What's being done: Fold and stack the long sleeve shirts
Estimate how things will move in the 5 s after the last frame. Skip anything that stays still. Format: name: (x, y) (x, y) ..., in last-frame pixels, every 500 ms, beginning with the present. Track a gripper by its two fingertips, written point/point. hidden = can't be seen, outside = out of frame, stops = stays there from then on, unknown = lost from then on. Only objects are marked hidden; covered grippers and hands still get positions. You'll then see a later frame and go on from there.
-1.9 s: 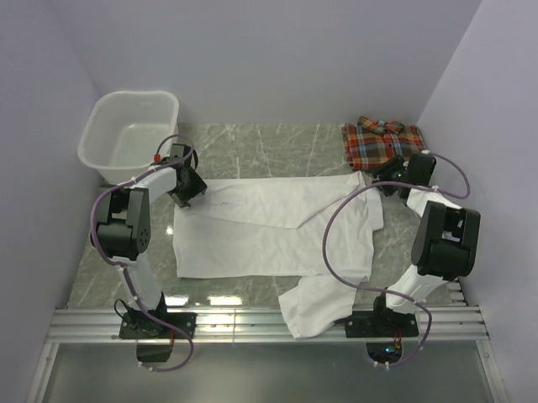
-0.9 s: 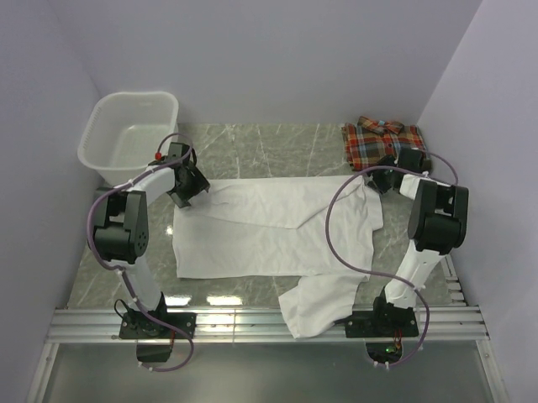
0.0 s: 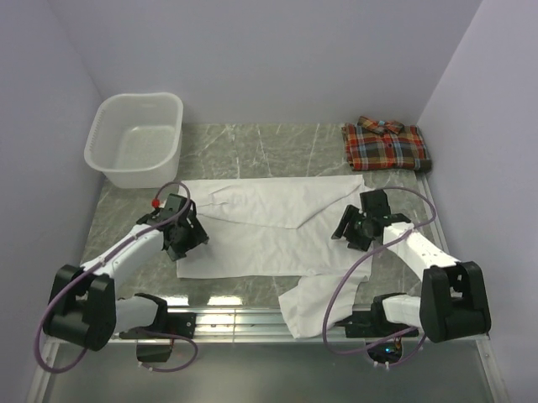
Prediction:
white long sleeve shirt: (282, 237) (284, 231) (284, 230) (284, 230) (284, 230) (284, 230) (284, 230) (285, 230) (285, 229) (285, 223) (285, 218)
robot's left gripper: (186, 254)/(205, 242) (189, 240)/(207, 227) (176, 254)/(194, 240) (180, 275)/(196, 260) (178, 271)/(190, 256) (184, 259)/(184, 259) (185, 254)/(185, 254) (183, 255)/(183, 255) (181, 254)/(181, 254) (176, 236)/(176, 236) (177, 214)/(177, 214)
robot's right gripper: (333, 237)/(348, 245) (333, 225)/(347, 233) (349, 230)/(372, 244) (348, 261)/(367, 278) (355, 253)/(370, 272) (356, 254)/(370, 274) (356, 256)/(367, 272) (353, 262)/(363, 276) (364, 259)/(364, 259) (366, 235)/(366, 235) (361, 210)/(361, 210)

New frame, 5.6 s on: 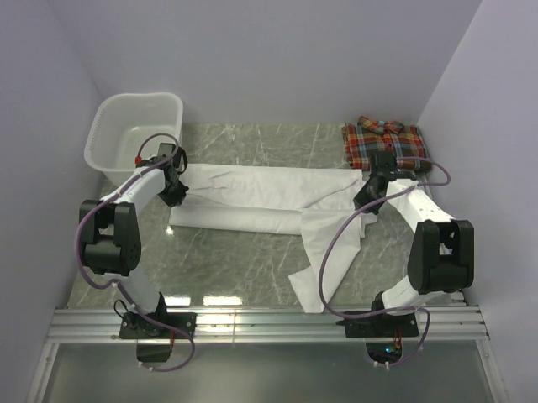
white long sleeve shirt: (285, 212) (285, 212) (285, 212) (285, 212) (285, 212) (285, 212) (285, 212) (285, 212) (285, 211) (282, 208) (275, 202)
robot's left gripper: (178, 204)/(178, 203) (173, 205)/(180, 198) (168, 194)/(182, 180) (206, 207)/(215, 201) (197, 221)/(205, 215) (192, 216)/(207, 206) (263, 239)/(282, 249) (308, 280)/(317, 301) (307, 288)/(308, 290) (311, 274)/(311, 274) (304, 204)/(304, 204)
robot's right gripper: (358, 210)/(358, 210) (356, 206)/(362, 211) (350, 186)/(368, 199) (291, 203)/(305, 211) (260, 218)/(272, 223) (283, 206)/(297, 211) (342, 197)/(366, 210) (355, 210)/(379, 225) (356, 213)/(379, 228) (358, 213)/(380, 228) (356, 208)/(378, 221)

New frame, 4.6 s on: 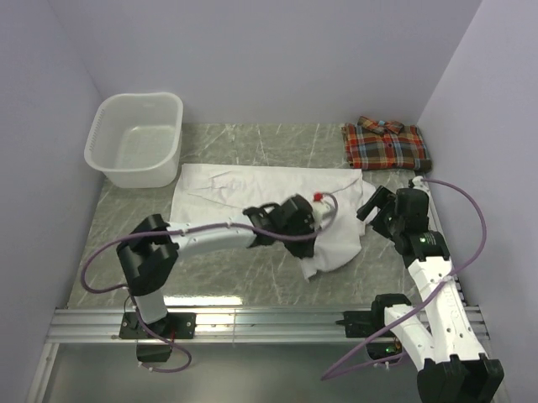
robot's left gripper: (312, 255)/(312, 255) (298, 194)/(298, 194) (261, 175)/(263, 166) (233, 175)/(244, 161) (263, 212)/(280, 215) (261, 211)/(273, 213) (266, 209)/(278, 210) (279, 194)/(279, 194) (265, 184)/(265, 184) (252, 177)/(257, 170) (224, 177)/(238, 167)
robot's right gripper: (360, 210)/(382, 226) (352, 208)/(374, 221) (331, 214)/(354, 222) (328, 212)/(349, 220) (320, 212)/(340, 219) (319, 211)/(338, 219) (319, 212)/(338, 221) (319, 214)/(338, 223) (319, 212)/(338, 220) (319, 212)/(338, 220) (302, 202)/(320, 204)

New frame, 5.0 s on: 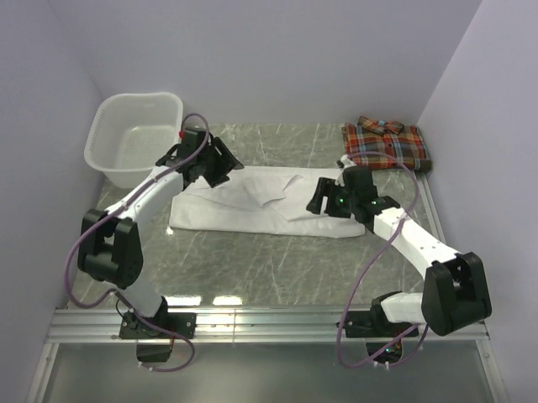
robot's left gripper: (229, 178)/(242, 166) (187, 199)/(213, 192) (177, 194)/(204, 187) (177, 192)/(203, 185) (177, 192)/(203, 185) (177, 192)/(203, 185) (177, 193)/(203, 185) (171, 194)/(197, 185) stops
robot's right gripper: (307, 207)/(326, 210) (280, 193)/(297, 199) (273, 191)/(285, 200) (273, 194)/(275, 195) (271, 176)/(271, 176) (271, 119)/(271, 119) (252, 154)/(252, 154) (234, 164)/(234, 164) (255, 145)/(255, 145) (296, 110)/(296, 110) (310, 90)/(310, 90)

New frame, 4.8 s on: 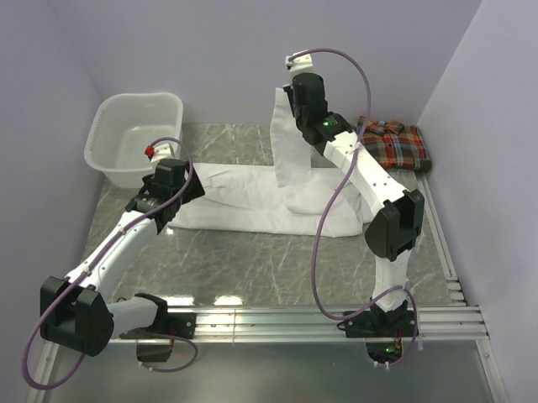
robot's left gripper: (171, 195)/(197, 186) (172, 196)/(197, 186) (173, 198)/(198, 189) (172, 199)/(197, 190) (171, 200)/(196, 190) (171, 200)/(196, 190) (170, 200)/(195, 190) (170, 200)/(194, 190) (177, 202)/(200, 191) (195, 213)/(212, 202) (200, 218)/(214, 208)
robot's right gripper: (304, 96)/(304, 96) (329, 83)/(329, 83) (347, 97)/(347, 97) (316, 139)/(316, 139) (264, 190)/(264, 190) (239, 187)/(239, 187) (229, 186)/(229, 186) (224, 186)/(224, 186) (235, 191)/(256, 193) (312, 202)/(328, 210) (333, 219)/(343, 231)

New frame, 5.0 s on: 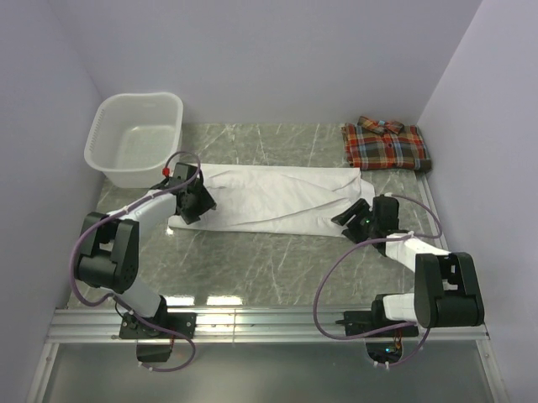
robot's left gripper: (200, 218)/(214, 208) (206, 221)/(217, 214) (214, 219)/(214, 219) (203, 209)/(203, 209) (194, 205)/(194, 205) (189, 204)/(191, 204) (182, 197)/(201, 190) (200, 208)/(215, 201) (199, 216)/(212, 208) (196, 218)/(211, 209) (187, 184)/(210, 177)
robot's right gripper: (333, 219)/(343, 231) (334, 218)/(343, 230) (334, 219)/(343, 230) (334, 219)/(344, 231) (336, 222)/(346, 233) (339, 225)/(350, 236) (327, 191)/(339, 198) (277, 188)/(286, 194) (318, 200)/(324, 209) (347, 207)/(354, 217) (347, 206)/(358, 214)

